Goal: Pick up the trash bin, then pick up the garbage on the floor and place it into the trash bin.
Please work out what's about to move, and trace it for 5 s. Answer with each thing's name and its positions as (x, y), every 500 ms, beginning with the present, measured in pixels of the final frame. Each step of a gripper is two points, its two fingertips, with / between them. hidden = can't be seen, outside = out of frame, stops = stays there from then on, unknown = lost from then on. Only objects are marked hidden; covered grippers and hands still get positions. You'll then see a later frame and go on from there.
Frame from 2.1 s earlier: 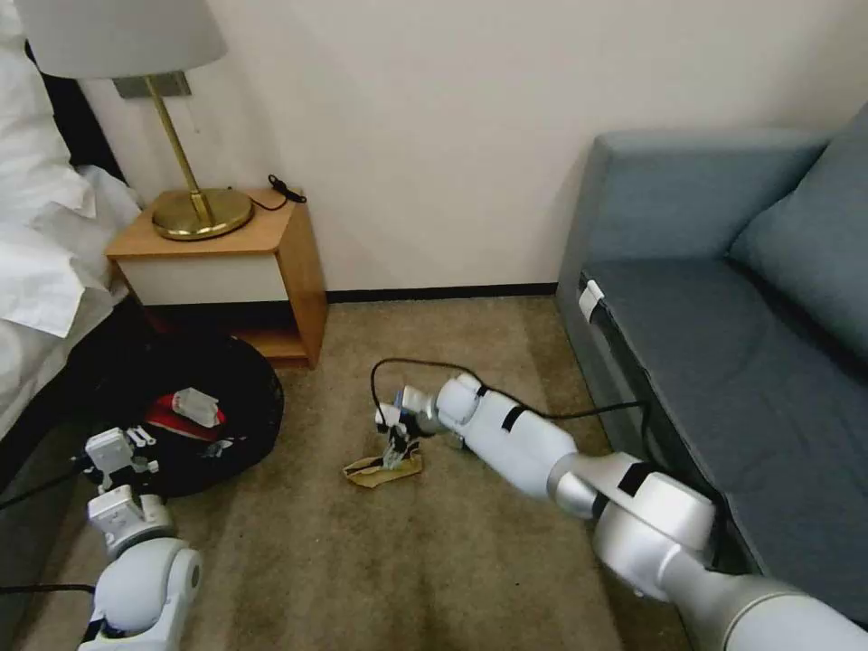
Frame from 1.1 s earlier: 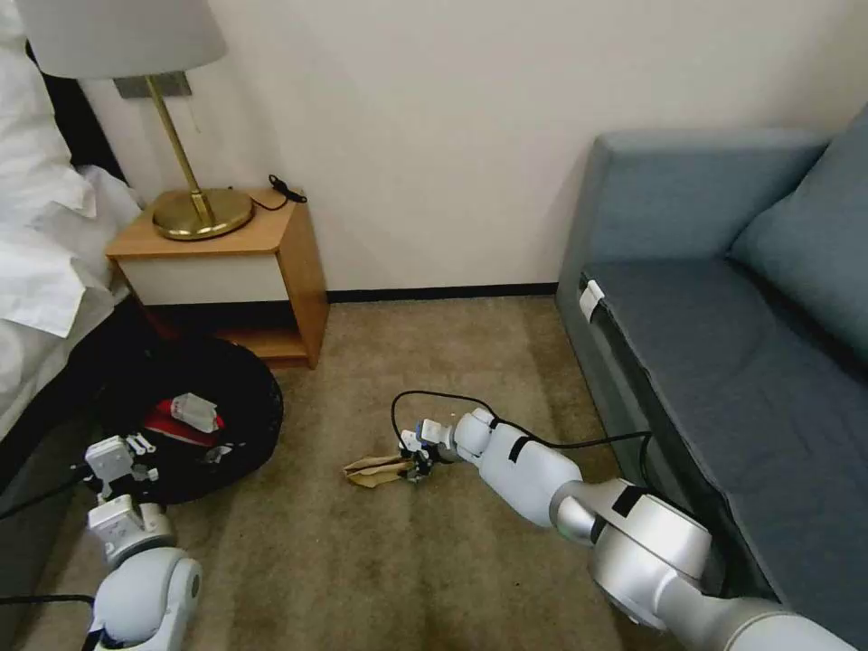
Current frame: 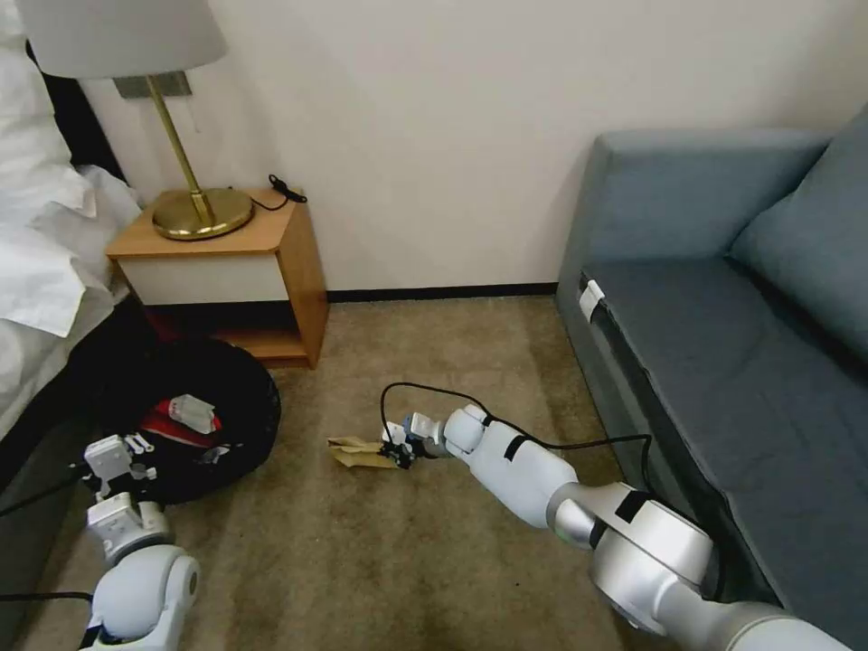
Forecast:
trash bin with black liner: (191, 420) (193, 425) (202, 422) (206, 420) (216, 420) (218, 423) (213, 424) (208, 424) stops
crumpled brown paper bag: (368, 453) (351, 373) (275, 357) (226, 393) (240, 403) (225, 430) (221, 436) (218, 442) stops
robot's left gripper: (114, 419)/(119, 417) (116, 423)/(121, 421) (128, 416)/(133, 415) (135, 418)/(140, 416) (146, 417)/(151, 416) (148, 418)/(153, 416) (131, 420)/(136, 418) stops
robot's right gripper: (380, 451)/(380, 451) (366, 378)/(366, 378) (283, 363)/(283, 363) (259, 401)/(259, 401) (268, 404)/(265, 411) (251, 384)/(232, 421) (293, 365)/(275, 419) (422, 404)/(413, 450) (460, 416)/(450, 459) (470, 417)/(459, 457) (467, 421)/(454, 461)

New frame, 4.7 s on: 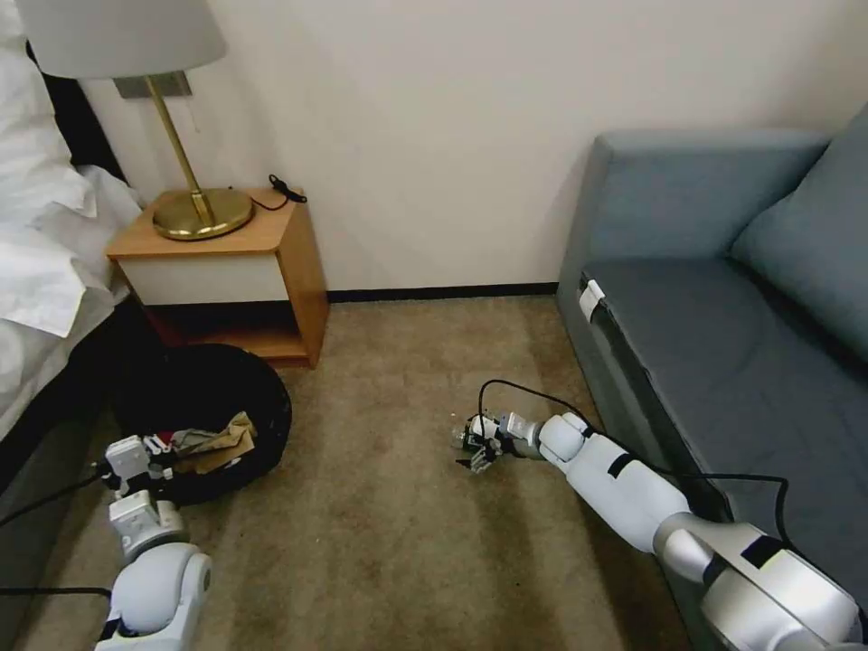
robot's right gripper: (470, 420)/(458, 460) (468, 423)/(455, 463) (472, 423)/(460, 462) (470, 433)/(460, 466) (466, 448)/(464, 458) (465, 455)/(465, 456) (467, 453)/(465, 463) (473, 415)/(465, 444) (482, 416)/(462, 448) (490, 418)/(469, 450) (493, 430)/(472, 462)

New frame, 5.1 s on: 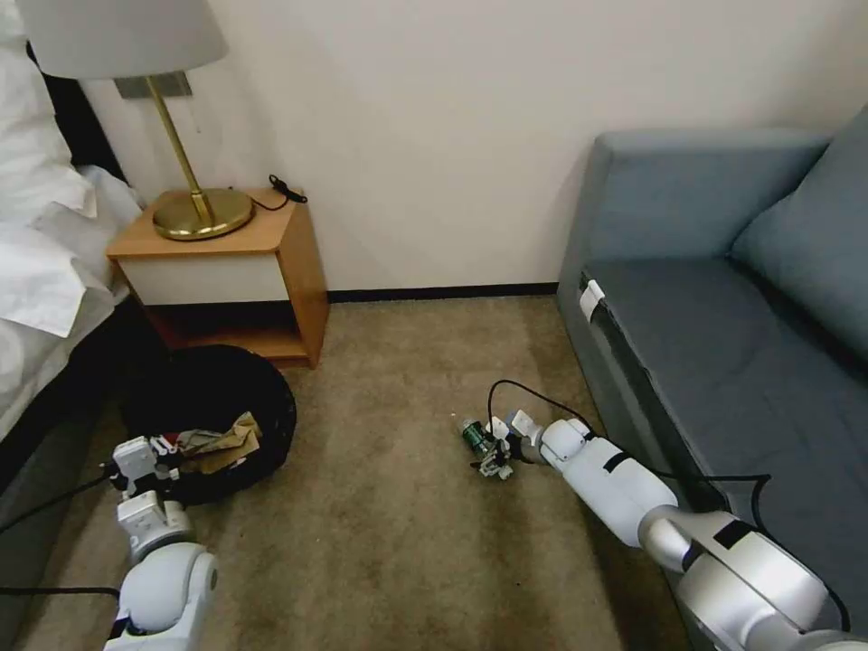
trash bin with black liner: (209, 425) (210, 423) (209, 420) (211, 421) (223, 417) (231, 414) (234, 414) (233, 418) (233, 423) (233, 436) (234, 439)
crumpled brown paper bag: (220, 445) (221, 443) (220, 441) (222, 441) (234, 437) (242, 434) (245, 435) (251, 432) (270, 425) stops
clear plastic bottle with green label: (483, 445) (480, 446) (475, 435) (392, 379) (264, 367) (225, 398) (234, 417) (231, 453) (244, 452) hidden (245, 445)
robot's left gripper: (139, 421)/(143, 419) (141, 421)/(146, 419) (139, 417)/(144, 415) (141, 416)/(146, 414) (156, 413)/(161, 411) (160, 410)/(165, 408) (166, 411)/(170, 409) (159, 420)/(164, 418) (175, 454)/(178, 451) (177, 455)/(186, 444) (117, 446)/(173, 411)
robot's right gripper: (493, 432)/(472, 464) (489, 446)/(479, 463) (476, 433)/(470, 443) (379, 365)/(373, 377) (252, 372)/(243, 388) (239, 407)/(230, 424) (254, 391)/(232, 431) (284, 336)/(247, 381) (367, 294)/(326, 324) (378, 304)/(337, 334) (399, 292)/(355, 314)

